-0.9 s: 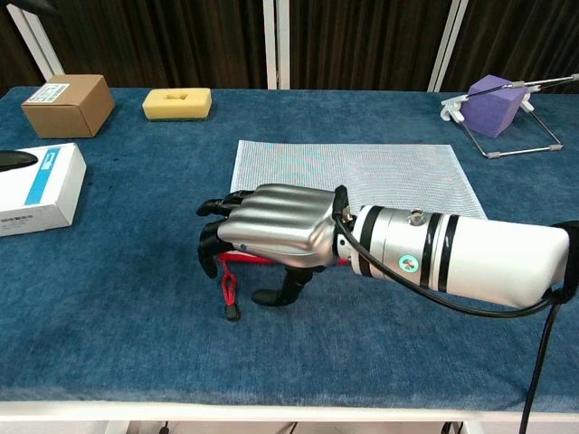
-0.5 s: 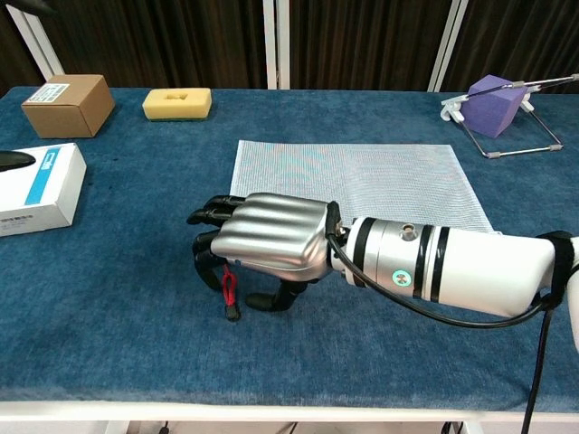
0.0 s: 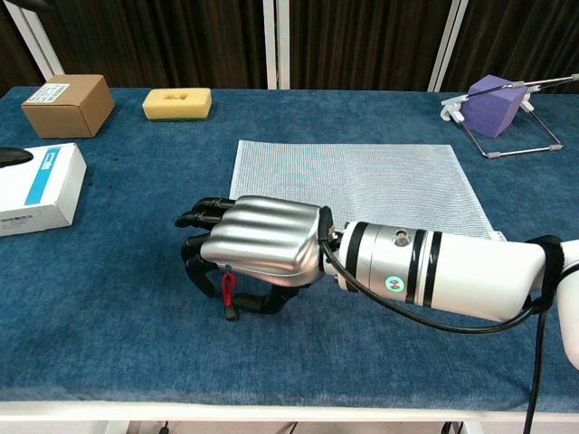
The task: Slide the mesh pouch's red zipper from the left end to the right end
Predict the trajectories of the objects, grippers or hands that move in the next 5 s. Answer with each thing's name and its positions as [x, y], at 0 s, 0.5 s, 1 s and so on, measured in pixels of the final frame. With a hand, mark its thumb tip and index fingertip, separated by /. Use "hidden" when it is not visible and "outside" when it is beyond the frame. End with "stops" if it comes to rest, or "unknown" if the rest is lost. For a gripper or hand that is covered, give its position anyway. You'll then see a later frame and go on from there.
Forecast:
white mesh pouch with red zipper: [357, 203] [357, 203] [357, 203] [368, 203] [384, 195] [383, 195] [383, 195] [382, 195] [377, 194] [366, 193] [348, 180]
left robot hand: [32, 156]/[52, 8] [24, 156]/[42, 9] [7, 146]/[17, 4] [41, 187]/[69, 99] [179, 215]/[211, 151] [230, 214]/[252, 169] [263, 216]/[276, 183] [267, 215]/[270, 188] [257, 198]/[253, 176] [244, 173]/[240, 148] [223, 148]/[225, 120]
right robot hand: [234, 299]/[214, 294] [225, 299]/[216, 296] [224, 285]/[222, 283] [271, 199]/[267, 197] [260, 148]/[255, 146] [254, 148]/[250, 145] [252, 148]/[248, 144] [258, 154]/[253, 149] [279, 166]/[272, 164] [301, 178]/[293, 174] [322, 181]/[315, 176]

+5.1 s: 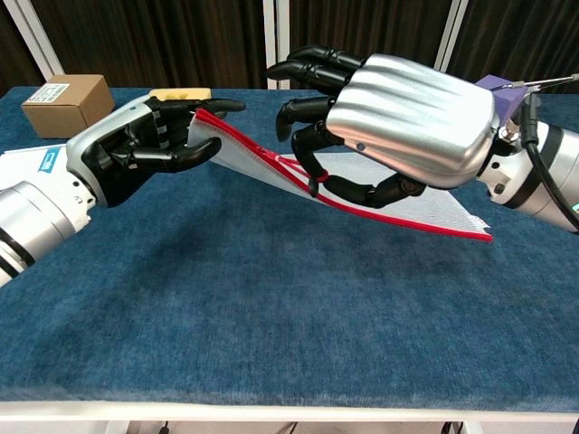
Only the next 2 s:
white mesh pouch with red zipper: [344, 177] [311, 165] [299, 162] [309, 203] [309, 203]
left robot hand: [219, 143]/[223, 115] [180, 138]/[174, 112] [163, 140]/[155, 116] [157, 160]/[175, 114] [44, 148]/[65, 70]
right robot hand: [327, 182]/[319, 176] [443, 205]/[436, 199] [537, 222]/[530, 214] [498, 240]/[489, 235] [546, 264]/[479, 150]

